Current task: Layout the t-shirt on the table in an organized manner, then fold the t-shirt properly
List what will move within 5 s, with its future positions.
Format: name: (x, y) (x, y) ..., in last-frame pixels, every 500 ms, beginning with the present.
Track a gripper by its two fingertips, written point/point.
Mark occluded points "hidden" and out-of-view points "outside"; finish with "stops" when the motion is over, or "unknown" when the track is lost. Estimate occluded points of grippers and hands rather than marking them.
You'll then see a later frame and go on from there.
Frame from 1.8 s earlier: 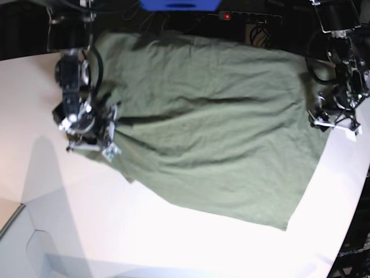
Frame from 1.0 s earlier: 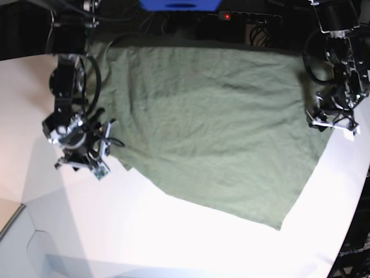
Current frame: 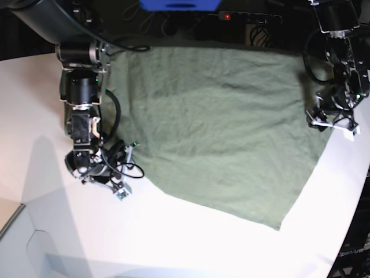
green t-shirt: (209, 118) (209, 119) (207, 120) (203, 123) (201, 122) (201, 122) (201, 122) (198, 125) (196, 126) stops
robot's left gripper: (323, 117)/(311, 126) (323, 117)/(311, 126) (322, 116)/(310, 125) (323, 116)/(311, 125) (322, 116)/(311, 126) (327, 123)/(316, 133) (321, 180)/(308, 190) (311, 161)/(298, 168) (323, 157)/(310, 165) (330, 159)/(317, 167) (341, 137)/(328, 145)
robot's right gripper: (131, 166)/(119, 174) (136, 168)/(135, 169) (120, 203)/(119, 203) (101, 239)/(100, 240) (106, 229)/(88, 231) (86, 193)/(86, 193) (96, 155)/(96, 155) (94, 170)/(94, 170) (81, 204)/(81, 204) (78, 166)/(78, 167) (100, 138)/(100, 138)

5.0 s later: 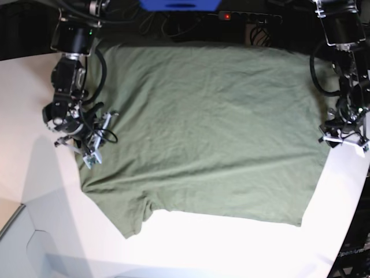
green t-shirt: (195, 126) (194, 131) (194, 132) (194, 133) (194, 133) (194, 133) (195, 136) (195, 142) (195, 146) (193, 147) (191, 144)
robot's left gripper: (341, 137)/(328, 145) (326, 143)/(313, 152) (327, 147)/(313, 154) (345, 108)/(332, 116) (326, 114)/(313, 121) (317, 110)/(317, 110) (323, 114)/(323, 114) (334, 133)/(334, 134) (321, 146)/(321, 147) (324, 134)/(324, 134) (341, 119)/(328, 125)
robot's right gripper: (100, 138)/(100, 138) (92, 174)/(92, 174) (66, 192)/(66, 192) (85, 135)/(84, 135) (88, 131)/(88, 132) (89, 131)/(88, 131) (89, 131)/(89, 131) (94, 137)/(94, 138) (83, 134)/(83, 134) (83, 127)/(83, 127) (83, 127)/(82, 127)

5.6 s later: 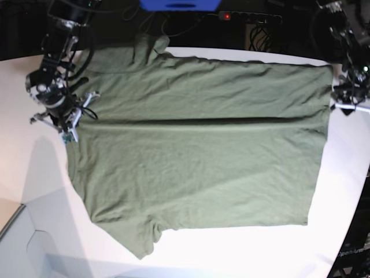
green t-shirt: (190, 142) (190, 141) (190, 141) (190, 140) (190, 141) (190, 145) (186, 151) stops
robot's left gripper: (358, 104)/(345, 114) (346, 81)/(325, 89) (339, 72)/(319, 81) (331, 83)/(322, 87) (324, 91)/(323, 92) (322, 102)/(321, 102) (316, 100)/(315, 101) (316, 89)/(315, 89) (317, 89)/(316, 90) (317, 89)/(316, 89) (323, 106)/(322, 106)
robot's right gripper: (76, 127)/(75, 127) (86, 102)/(68, 109) (84, 96)/(67, 103) (87, 86)/(69, 93) (102, 91)/(85, 97) (97, 125)/(81, 131) (71, 110)/(53, 117) (93, 68)/(75, 75) (97, 60)/(80, 66) (99, 66)/(98, 66) (82, 76)/(81, 77)

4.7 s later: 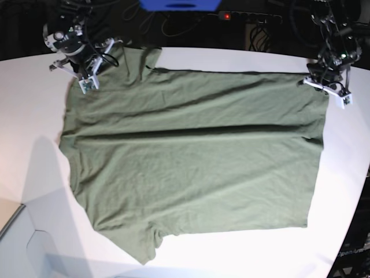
green t-shirt: (185, 149) (184, 151) (190, 152) (191, 152) (191, 152) (191, 152) (191, 152) (191, 152) (190, 158) (190, 163) (190, 167)
robot's left gripper: (317, 89)/(316, 90) (328, 110)/(327, 110) (342, 109)/(342, 109) (342, 112)/(341, 112) (341, 111)/(340, 112) (339, 109)/(338, 109) (339, 109)/(338, 110) (339, 109)/(338, 110) (341, 115)/(341, 116) (343, 123)/(342, 124) (337, 126)/(337, 126)
robot's right gripper: (97, 66)/(96, 66) (74, 76)/(73, 76) (59, 92)/(58, 93) (95, 86)/(89, 88) (114, 79)/(95, 88) (123, 82)/(104, 89) (131, 80)/(112, 89) (130, 80)/(127, 81) (89, 101)/(89, 101) (85, 107)/(84, 108) (88, 127)/(87, 127)

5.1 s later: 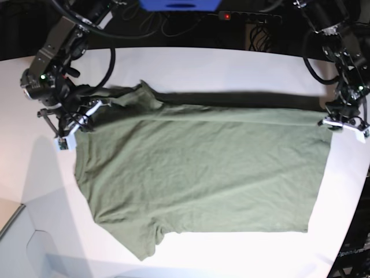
robot's left gripper: (335, 127)/(334, 128) (332, 138)/(331, 138) (330, 145)/(329, 145) (330, 151)/(329, 151) (331, 145)/(329, 146) (345, 145)/(326, 159) (351, 115)/(331, 128) (354, 114)/(336, 127) (347, 121)/(328, 134) (345, 126)/(332, 136) (336, 128)/(322, 137)
robot's right gripper: (90, 129)/(89, 130) (93, 138)/(92, 138) (92, 147)/(91, 147) (93, 152)/(92, 152) (96, 144)/(95, 144) (96, 138)/(80, 140) (94, 135)/(78, 136) stops

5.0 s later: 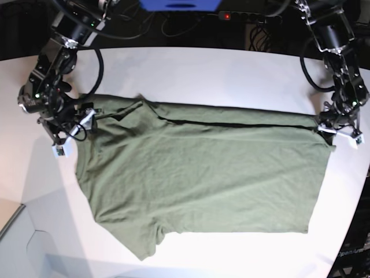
green t-shirt: (191, 171) (191, 171) (191, 171) (191, 170) (190, 167) (190, 164) (191, 180) (188, 173) (186, 159) (184, 145) (184, 141)
robot's left gripper: (336, 128)/(322, 137) (334, 130)/(326, 135) (330, 132)/(330, 133) (330, 132)/(329, 132) (331, 129)/(330, 130) (331, 125)/(330, 125) (334, 150)/(333, 151) (333, 146)/(332, 147) (328, 118)/(327, 118) (326, 102)/(325, 103) (326, 93)/(325, 93)
robot's right gripper: (94, 132)/(79, 133) (94, 129)/(78, 131) (91, 119)/(75, 121) (95, 104)/(79, 106) (93, 103)/(81, 104) (76, 105)/(75, 105) (64, 153)/(63, 153) (66, 140)/(64, 140) (68, 96)/(67, 96) (66, 80)/(65, 81) (69, 72)/(68, 72)

